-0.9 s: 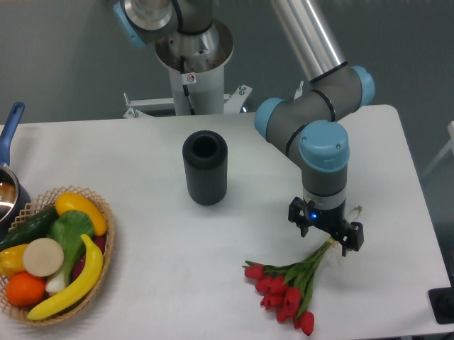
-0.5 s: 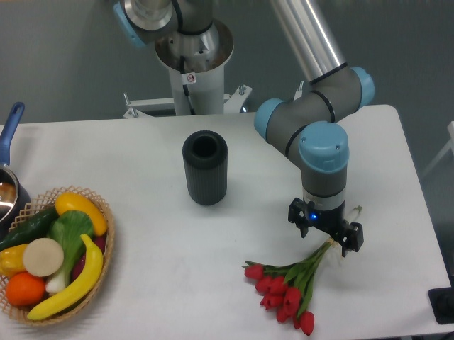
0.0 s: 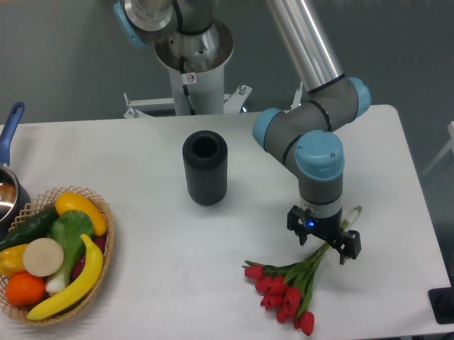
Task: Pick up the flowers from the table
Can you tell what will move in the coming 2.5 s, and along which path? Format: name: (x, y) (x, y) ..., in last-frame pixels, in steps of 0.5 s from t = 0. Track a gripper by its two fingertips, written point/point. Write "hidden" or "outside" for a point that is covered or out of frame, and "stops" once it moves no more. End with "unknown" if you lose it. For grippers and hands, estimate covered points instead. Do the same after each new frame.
bunch of red tulips: (296, 279) (296, 279) (296, 279) (297, 276) (313, 267) (329, 260)
gripper: (343, 260)/(306, 243) (328, 272)/(295, 251) (320, 282)/(287, 261) (308, 276)/(298, 269) (323, 264)/(315, 259) (345, 254)/(336, 249)

